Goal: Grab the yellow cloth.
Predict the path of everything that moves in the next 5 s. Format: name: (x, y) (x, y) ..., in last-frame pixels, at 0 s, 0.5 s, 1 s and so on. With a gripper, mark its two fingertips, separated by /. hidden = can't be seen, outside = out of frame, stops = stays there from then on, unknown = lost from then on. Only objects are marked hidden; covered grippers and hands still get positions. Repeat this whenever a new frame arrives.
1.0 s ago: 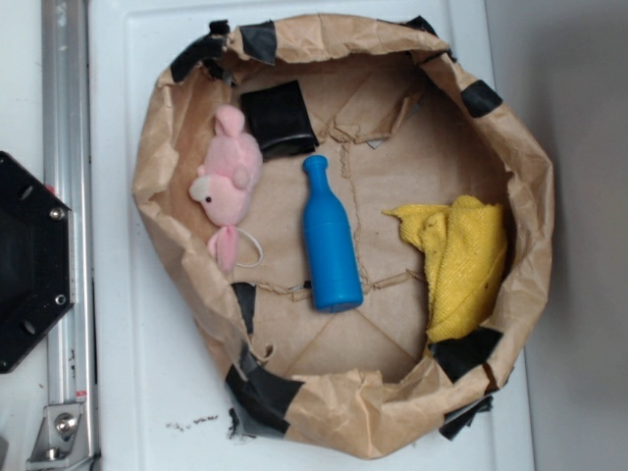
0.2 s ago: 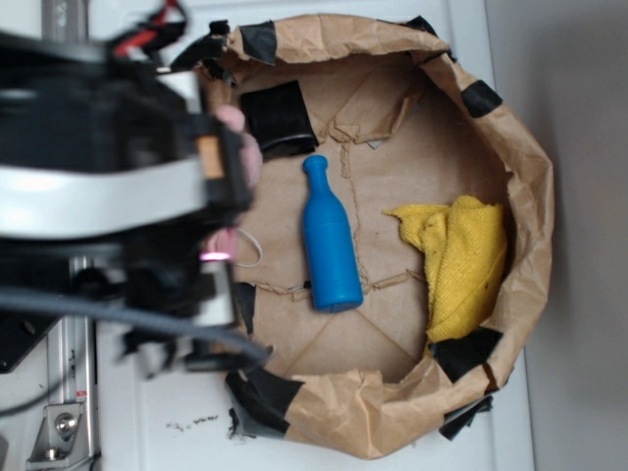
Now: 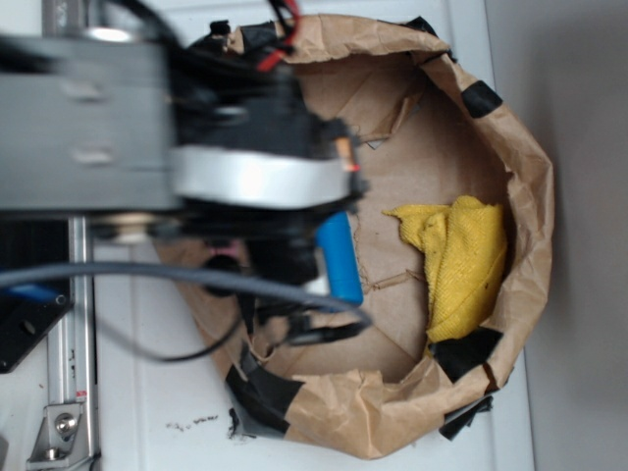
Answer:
blue plastic bottle: (330, 240) (330, 240) (330, 240) (330, 240) (331, 239) (358, 232) (375, 228) stops
black robot gripper: (275, 206)/(343, 194) (289, 204)/(361, 188) (296, 214)/(373, 194) (342, 216)/(420, 189) (375, 234)/(455, 200) (389, 219)/(464, 185) (400, 224)/(474, 194) (377, 219)/(455, 196) (365, 218)/(444, 208) (375, 213)/(453, 195) (391, 216)/(461, 195)

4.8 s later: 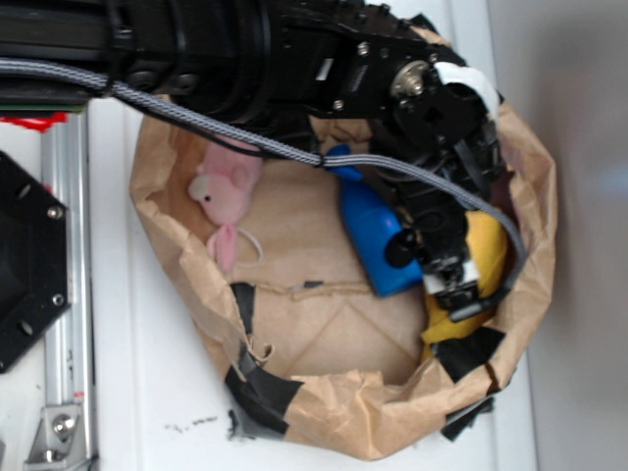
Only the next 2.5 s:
yellow cloth: (456, 268) (460, 273) (464, 278) (446, 255) (415, 215) (384, 175)
black robot gripper: (381, 210)/(459, 186) (405, 225)/(463, 207) (430, 239)/(467, 227) (424, 223)/(452, 214) (399, 186)/(425, 179) (373, 150)/(398, 144)

